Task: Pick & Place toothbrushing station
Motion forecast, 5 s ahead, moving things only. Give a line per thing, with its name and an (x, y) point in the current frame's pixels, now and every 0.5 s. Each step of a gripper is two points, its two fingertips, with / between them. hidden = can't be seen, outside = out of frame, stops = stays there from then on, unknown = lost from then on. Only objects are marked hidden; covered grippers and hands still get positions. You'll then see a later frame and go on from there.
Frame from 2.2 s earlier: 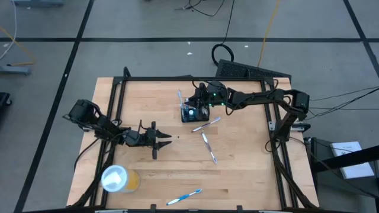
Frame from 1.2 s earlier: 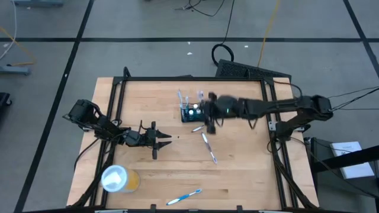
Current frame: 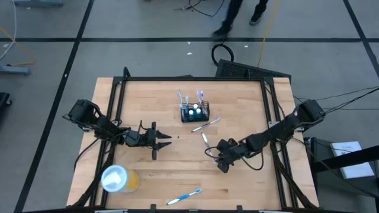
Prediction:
white and blue toothbrush: (208, 147) (208, 148) (206, 148) (203, 151) (203, 153) (204, 152) (205, 151) (203, 150) stops
robot's left gripper: (172, 138)/(172, 143) (172, 138)/(172, 143) (172, 138)/(172, 143) (172, 139)/(172, 144) (179, 146)/(179, 151) (191, 147)/(191, 153) (191, 143)/(191, 148) (190, 142)/(189, 151) (190, 143)/(189, 151) (191, 146)/(190, 151) (191, 147)/(190, 148)
robot's right gripper: (216, 161)/(218, 156) (209, 165)/(211, 160) (206, 166)/(209, 161) (214, 165)/(215, 164) (227, 152)/(227, 152) (229, 152)/(229, 152) (224, 155)/(224, 155) (218, 153)/(218, 153) (213, 154)/(213, 154) stops

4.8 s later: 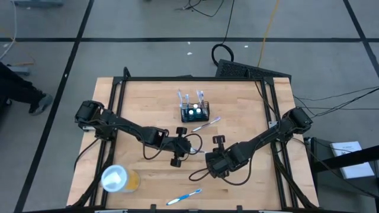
white and blue toothbrush: (200, 151) (201, 146) (201, 140) (187, 133) (181, 133) (180, 131) (182, 128) (182, 127) (184, 127) (184, 127) (188, 117)
robot's left gripper: (191, 146)/(191, 150) (190, 144)/(190, 144) (193, 141)/(193, 142) (182, 137)/(182, 137) (181, 138)/(181, 139) (182, 132)/(182, 133) (183, 131)/(183, 131) (183, 130)/(183, 131) (185, 130)/(185, 131) (185, 130)/(185, 131) (181, 129)/(181, 134)
robot's right gripper: (214, 154)/(214, 154) (213, 147)/(213, 146) (213, 144)/(213, 143) (206, 146)/(206, 143) (190, 134)/(190, 127) (192, 131)/(191, 124) (190, 124)/(189, 117) (189, 125)/(188, 118) (189, 124)/(188, 117) (189, 120)/(189, 119) (188, 117)/(188, 116)

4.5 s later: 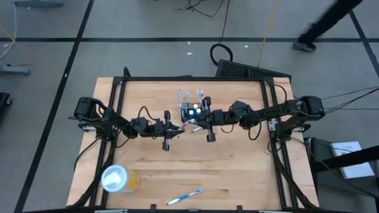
white and blue toothbrush: (184, 127) (188, 117) (192, 108) (201, 102) (203, 103) (202, 103) (203, 104) stops
robot's left gripper: (185, 130)/(185, 131) (181, 129)/(181, 134) (169, 128)/(169, 134) (170, 128)/(170, 134) (170, 128)/(170, 133) (170, 128)/(170, 133) (170, 128)/(170, 133) (170, 128)/(170, 133) (170, 128)/(170, 133) (170, 128)/(170, 134) (175, 130)/(175, 135)
robot's right gripper: (189, 120)/(189, 119) (188, 117)/(188, 116) (194, 102)/(194, 101) (200, 95)/(200, 94) (202, 94)/(202, 94) (198, 94)/(198, 93) (199, 98)/(200, 97) (200, 98)/(202, 94) (199, 98)/(203, 90) (202, 120)/(204, 112) (221, 122)/(223, 115)

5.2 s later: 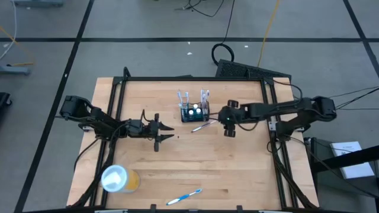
white and purple toothbrush: (206, 125) (206, 125) (206, 125) (206, 124) (206, 125) (206, 139) (207, 155) stops
robot's left gripper: (175, 130)/(175, 135) (174, 130)/(174, 136) (174, 130)/(174, 135) (174, 129)/(174, 135) (174, 130)/(174, 135) (174, 130)/(174, 136) (180, 145)/(180, 151) (187, 153)/(187, 159) (195, 152)/(194, 160) stops
robot's right gripper: (222, 122)/(223, 115) (220, 122)/(221, 115) (218, 121)/(218, 115) (217, 123)/(217, 117) (218, 124)/(218, 123) (220, 143)/(220, 142) (220, 154)/(220, 154) (218, 154)/(218, 153) (217, 153)/(217, 153) stops

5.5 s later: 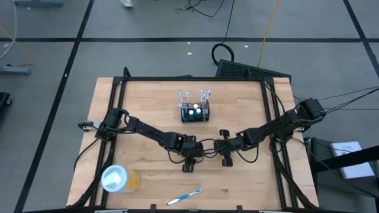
white and purple toothbrush: (205, 155) (206, 156) (205, 156) (206, 159) (203, 149) (197, 139) (195, 134) (194, 131) (195, 129) stops
robot's left gripper: (197, 154)/(196, 161) (196, 156)/(196, 157) (196, 155)/(196, 156) (199, 157)/(199, 158) (197, 150)/(197, 151) (189, 139)/(189, 140) (187, 136)/(187, 137) (188, 132)/(188, 133) stops
robot's right gripper: (215, 151)/(215, 151) (215, 151)/(215, 151) (213, 142)/(213, 142) (212, 146)/(212, 146) (217, 146)/(217, 146) (217, 140)/(217, 138) (213, 134)/(213, 131) (203, 134)/(202, 125) (199, 130)/(199, 123) (199, 126)/(199, 126) (200, 123)/(200, 123)

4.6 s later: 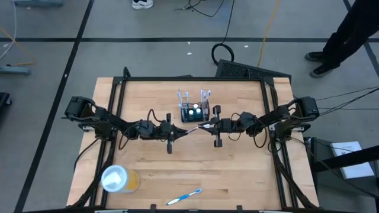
white and purple toothbrush: (195, 129) (196, 126) (202, 118) (204, 107) stops
robot's left gripper: (188, 132)/(188, 133) (188, 129)/(188, 132) (188, 134)/(187, 138) (180, 135)/(179, 139) (176, 136)/(176, 140) stops
robot's right gripper: (199, 126)/(199, 126) (200, 122)/(200, 121) (204, 116)/(204, 115) (208, 101)/(208, 100) (204, 98)/(204, 98) (203, 100)/(203, 99) (200, 101)/(200, 101) (200, 102)/(200, 102) (200, 103)/(200, 103) (199, 103)/(200, 99) (195, 103)/(196, 95)

